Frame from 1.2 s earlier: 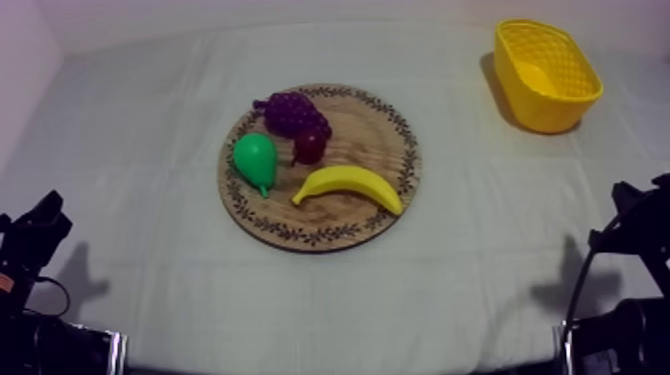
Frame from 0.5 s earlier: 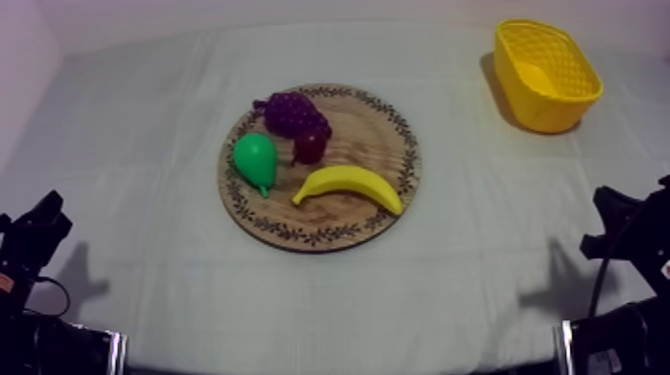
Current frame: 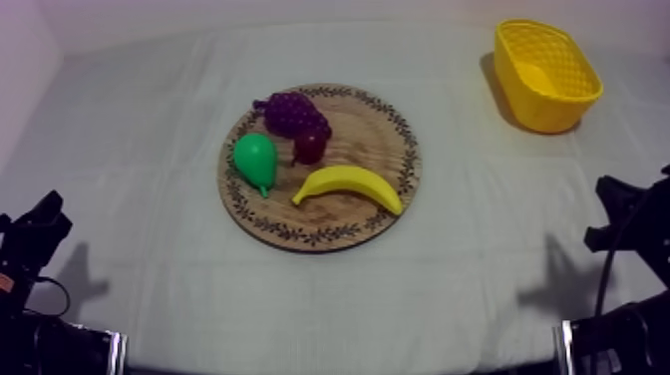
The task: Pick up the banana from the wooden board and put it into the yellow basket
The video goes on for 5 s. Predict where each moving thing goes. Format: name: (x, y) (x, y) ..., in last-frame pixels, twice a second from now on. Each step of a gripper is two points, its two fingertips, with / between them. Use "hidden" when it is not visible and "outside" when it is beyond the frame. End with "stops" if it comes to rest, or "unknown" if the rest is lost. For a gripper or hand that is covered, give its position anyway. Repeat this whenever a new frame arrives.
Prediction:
yellow banana: (349, 182) (349, 182) (349, 182) (349, 182) (349, 182) (349, 182) (349, 182) (349, 182) (349, 183) (347, 183) (368, 142)
robot's right gripper: (600, 183)/(601, 183) (595, 97)/(596, 97) (486, 60)/(488, 57) (414, 147)/(416, 130) (403, 176)/(420, 88) (389, 195)/(402, 122) (361, 200)/(376, 140) (350, 198)/(366, 148) (348, 201)/(363, 158) (350, 193)/(357, 168) (361, 175)/(368, 151)

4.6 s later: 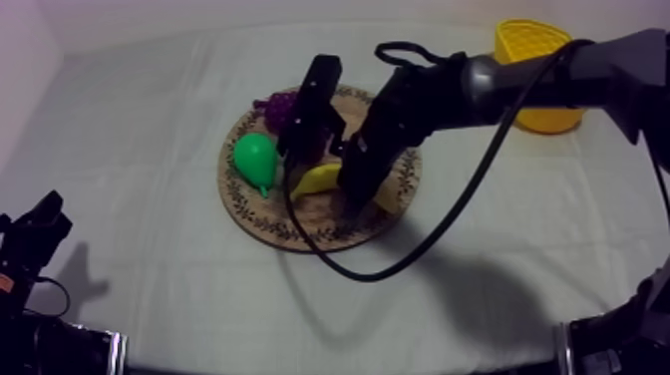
yellow banana: (345, 181) (374, 132) (441, 52) (530, 13) (562, 26) (559, 47) (556, 68) (553, 78) (550, 84) stops
robot's right gripper: (349, 190)/(355, 167) (369, 161)/(375, 138) (432, 46)/(448, 30) (532, 8)/(550, 4) (564, 40)/(581, 38) (552, 62)/(569, 59) (543, 65)/(563, 64) (555, 60)/(564, 60) (591, 66)/(592, 66) (600, 130)/(600, 131) (602, 196)/(603, 196)

